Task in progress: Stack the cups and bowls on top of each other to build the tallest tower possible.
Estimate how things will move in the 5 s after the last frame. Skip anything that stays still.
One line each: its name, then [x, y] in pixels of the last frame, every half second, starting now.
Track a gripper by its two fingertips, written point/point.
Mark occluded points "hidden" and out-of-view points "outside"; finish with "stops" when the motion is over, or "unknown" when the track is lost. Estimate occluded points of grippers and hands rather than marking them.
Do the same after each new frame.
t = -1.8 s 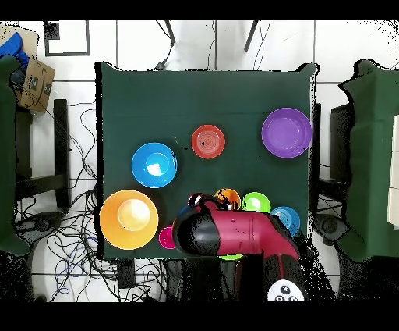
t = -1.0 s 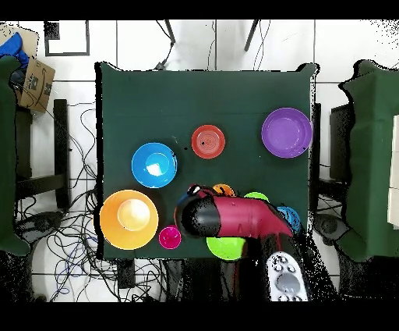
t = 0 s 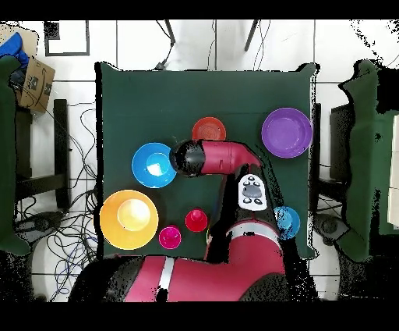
orange cup: hidden [217, 164] [216, 166] [213, 172] [210, 175] [211, 157] [207, 131] [201, 121] hidden hidden hidden
gripper: [202, 153]/[202, 153] [211, 150]/[211, 150] [212, 150]/[212, 150] [207, 158]/[207, 158] [202, 165]/[202, 165] [206, 143]/[206, 143] [202, 112]/[202, 112] [192, 101]/[192, 101] [191, 90]/[191, 90] [198, 91]/[198, 91] [204, 99]/[204, 99]

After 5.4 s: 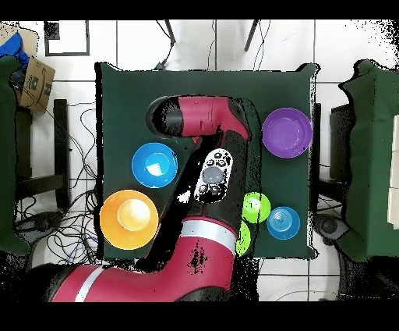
orange cup: hidden hidden hidden hidden hidden [214, 123] [215, 123] [214, 123] [212, 124] [210, 130] [209, 134]
gripper: [209, 103]/[209, 103] [211, 113]/[211, 113] [212, 118]/[212, 118] [210, 120]/[210, 120] [204, 118]/[204, 118] [203, 117]/[203, 117] [206, 117]/[206, 117] [205, 117]/[205, 117] [202, 117]/[202, 117] [199, 125]/[199, 125] [194, 127]/[202, 129]

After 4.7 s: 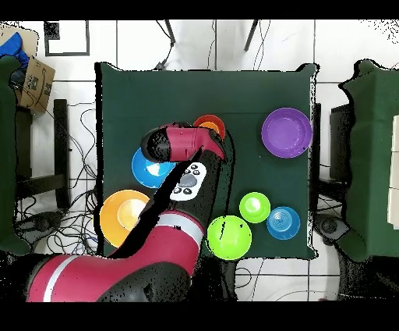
gripper: [199, 127]/[199, 127] [192, 125]/[203, 128] [192, 121]/[203, 124] [192, 117]/[204, 120] [198, 124]/[210, 127] [198, 123]/[210, 127] [202, 148]/[214, 155] [217, 175]/[228, 183] [225, 183]/[237, 189] [226, 189]/[238, 194] [219, 188]/[230, 193]

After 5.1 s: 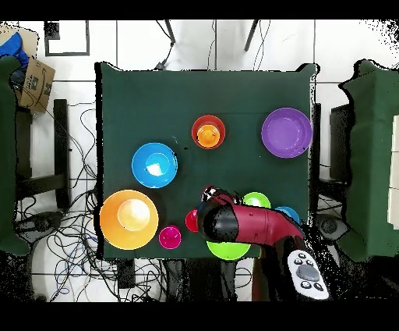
gripper: [217, 188]/[229, 192] [217, 188]/[228, 193] [215, 193]/[226, 197] [212, 199]/[224, 202] [213, 198]/[224, 201] [212, 195]/[223, 199] [218, 194]/[229, 199] [222, 195]/[233, 199] [225, 195]/[236, 199] [227, 196]/[238, 200] [230, 198]/[241, 202]

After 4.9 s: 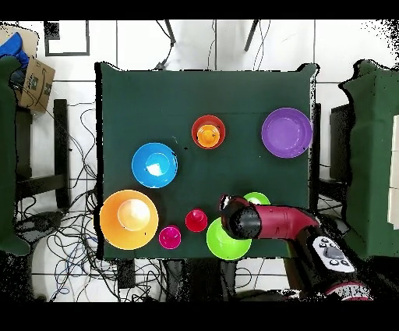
green cup: [255, 207] [255, 207] [256, 208] [258, 207] [263, 216] [269, 217] [268, 205] [261, 204] [252, 202] [246, 197] [244, 195]
translucent blue cup: hidden hidden [284, 223] [284, 223] [292, 230] [297, 232] stops
gripper: [229, 198]/[240, 201] [234, 201]/[246, 204] [240, 206]/[251, 209] [241, 210]/[252, 213] [247, 212]/[254, 214] [256, 210]/[257, 210] [255, 203]/[255, 203] [249, 199]/[249, 199] [237, 205]/[239, 205] [225, 202]/[237, 204] [225, 203]/[236, 205]

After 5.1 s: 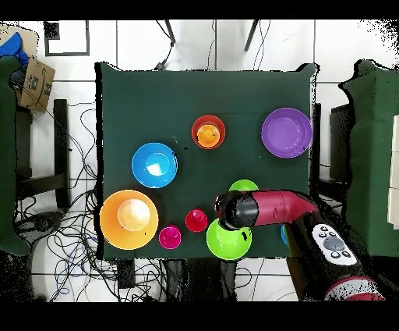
green cup: [244, 195] [244, 195] [244, 195] [244, 195] [239, 196] [234, 200] [237, 200] [239, 200] [245, 195] [249, 191] [249, 190]
gripper: [225, 203]/[236, 205] [230, 196]/[241, 198] [228, 189]/[240, 191] [222, 191]/[233, 192] [217, 194]/[228, 195] [218, 197]/[227, 198] [223, 198]/[227, 198] [225, 197]/[228, 197] [225, 195]/[236, 197] [228, 190]/[239, 192] [229, 184]/[241, 186]

